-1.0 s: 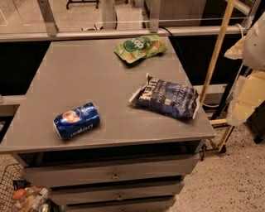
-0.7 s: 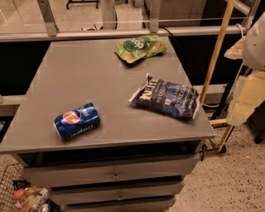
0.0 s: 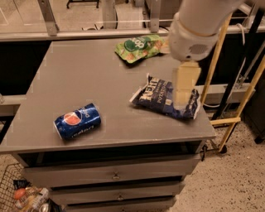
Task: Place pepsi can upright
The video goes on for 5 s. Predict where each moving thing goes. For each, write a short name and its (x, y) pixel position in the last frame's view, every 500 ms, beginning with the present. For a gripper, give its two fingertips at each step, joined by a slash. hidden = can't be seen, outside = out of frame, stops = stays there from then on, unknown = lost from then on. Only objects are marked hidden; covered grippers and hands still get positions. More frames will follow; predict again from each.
blue pepsi can: (77, 121) (77, 121) (77, 121) (77, 121) (77, 121) (77, 121) (77, 121) (77, 118) (80, 113) (86, 99) (94, 93)
robot gripper: (179, 107)/(161, 51) (144, 106)/(120, 51) (136, 109)/(109, 57) (118, 118)/(90, 66) (99, 126)/(72, 74) (91, 134)/(66, 84) (84, 142)/(63, 93) (83, 135)/(71, 105) (84, 128)/(77, 104) (88, 113)/(81, 87) (95, 107)/(89, 80)

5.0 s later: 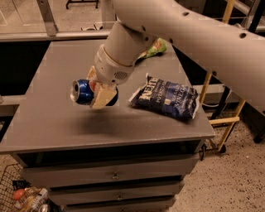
blue pepsi can: (94, 93) (92, 93) (89, 92) (86, 92) (84, 91) (85, 92) (87, 93) (88, 94) (90, 94) (90, 95) (88, 96)
robot gripper: (95, 107)/(89, 80) (92, 107)/(87, 79) (88, 106)/(86, 79) (82, 104)/(86, 79) (77, 102)/(85, 79) (78, 102)/(87, 80) (79, 104)/(89, 82) (81, 104)/(92, 83) (82, 104)/(94, 84) (81, 106)/(94, 84) (77, 113)/(93, 87)

